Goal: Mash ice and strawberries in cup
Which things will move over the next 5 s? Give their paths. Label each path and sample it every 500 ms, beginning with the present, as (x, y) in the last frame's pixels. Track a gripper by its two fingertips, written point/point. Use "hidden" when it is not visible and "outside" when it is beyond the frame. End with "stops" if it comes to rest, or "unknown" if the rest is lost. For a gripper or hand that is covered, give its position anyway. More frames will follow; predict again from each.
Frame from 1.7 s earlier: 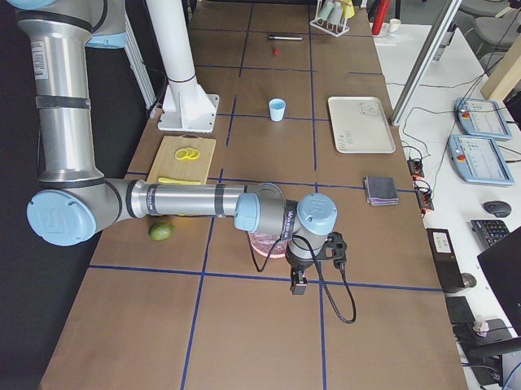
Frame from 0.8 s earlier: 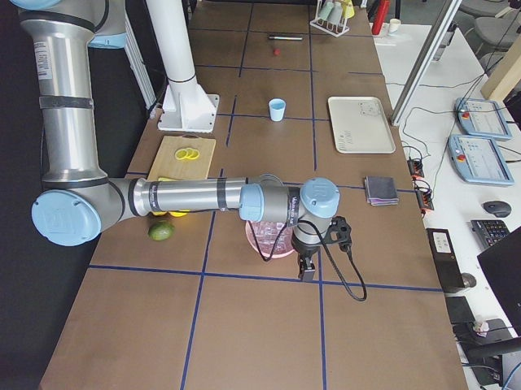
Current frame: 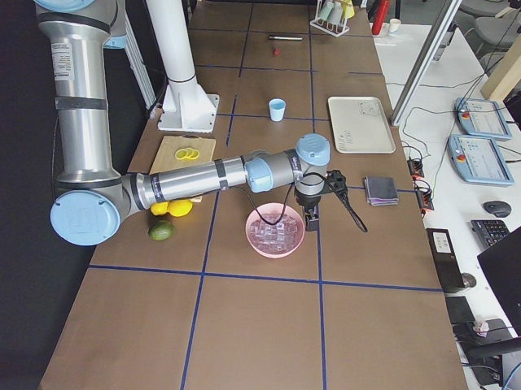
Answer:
clear ice cube: (282, 231) (282, 231) (282, 231) (282, 231) (282, 231) (282, 231) (282, 231) (282, 230) (288, 216) (296, 198) (304, 180)
robot's right gripper: (302, 206)/(309, 229) (295, 199)/(299, 222) (289, 204)/(292, 223) (282, 210)/(285, 227) (281, 213)/(284, 229) (280, 214)/(282, 231) (279, 216)/(282, 231) (280, 221)/(281, 227) (282, 217)/(283, 223) (291, 202)/(292, 207) (303, 173)/(304, 178)

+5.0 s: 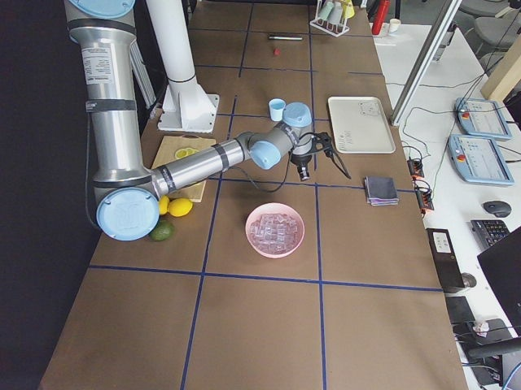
clear ice cube: (304, 180) (306, 144) (297, 119) (283, 105) (281, 104) (278, 103) hidden hidden hidden hidden hidden
robot's right gripper: (303, 172)/(304, 176) (307, 137)/(308, 141) (296, 116)/(297, 120) (284, 100)/(284, 103) (281, 98)/(281, 100) (278, 99)/(278, 102) (278, 93)/(278, 104) (281, 94)/(281, 105) (293, 105)/(294, 118) (293, 136)/(298, 151) (281, 178)/(288, 197)

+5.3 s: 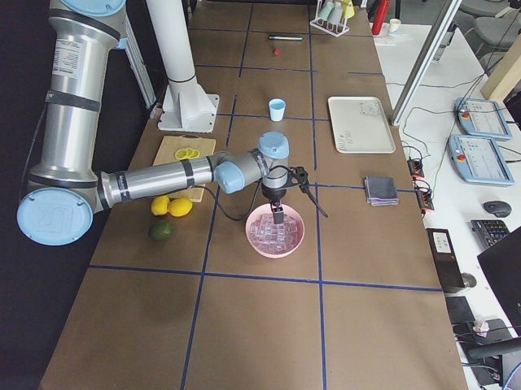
clear ice cube: (270, 236) (270, 236) (270, 236) (270, 236) (270, 235) (270, 235) (275, 205) (282, 163) (290, 121) (287, 99) (281, 93)
robot's right gripper: (272, 202)/(277, 223) (272, 216)/(275, 237) (270, 218)/(272, 237) (267, 219)/(270, 237) (267, 222)/(269, 238) (268, 227)/(269, 232) (273, 210)/(274, 216) (290, 167)/(291, 171) (294, 114)/(295, 118) (287, 92)/(287, 96) (282, 90)/(282, 94)

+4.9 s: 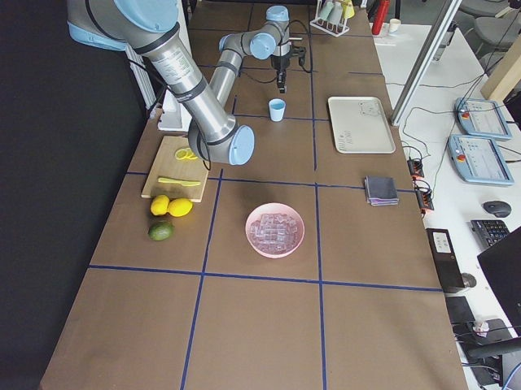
clear ice cube: (282, 92) (279, 98) (278, 102) hidden hidden hidden hidden hidden hidden hidden hidden
robot's right gripper: (283, 90)/(282, 93) (281, 96)/(280, 99) (278, 101)/(278, 104) (278, 100)/(277, 106) (279, 94)/(278, 106) (291, 106)/(293, 120) (302, 143)/(309, 159) (290, 192)/(301, 211) (283, 219)/(291, 240) (282, 223)/(289, 244) (278, 225)/(285, 244)

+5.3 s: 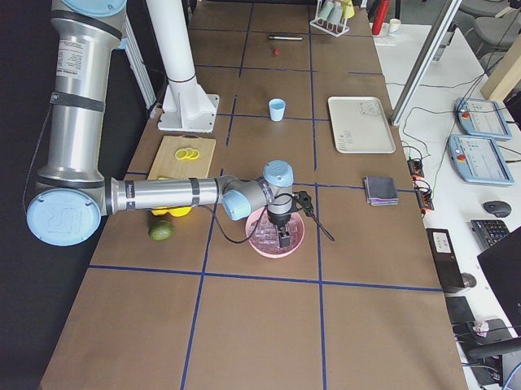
clear ice cube: (282, 242) (282, 242) (288, 208) (294, 170) (299, 132) (293, 104) (288, 103) (283, 102) (278, 102) hidden hidden
robot's right gripper: (276, 227)/(283, 246) (278, 232)/(281, 242) (279, 231)/(281, 236) (288, 186)/(290, 191) (297, 129)/(298, 133) (292, 101)/(292, 105) (287, 95)/(287, 98) (280, 97)/(280, 100) (279, 99)/(279, 102) (278, 94)/(278, 104) (288, 97)/(288, 108)

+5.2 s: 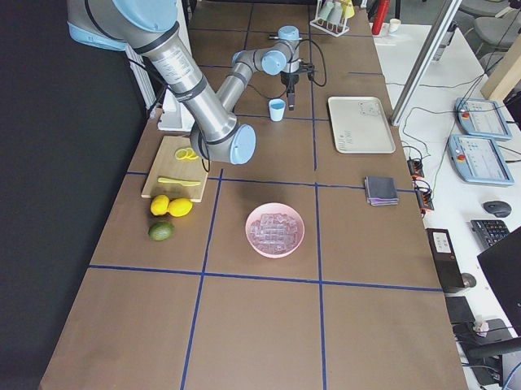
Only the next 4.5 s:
robot's left gripper: outside/(287, 4) outside/(288, 4) outside/(292, 3) outside/(302, 2) outside/(303, 6) (300, 17)/(296, 23) (288, 35)/(286, 42) (281, 45)/(278, 52) (279, 48)/(276, 55) (278, 50)/(276, 56)
robot's right gripper: (293, 101)/(295, 113) (311, 127)/(317, 141) (309, 169)/(320, 187) (280, 214)/(291, 237) (260, 241)/(265, 269) stops

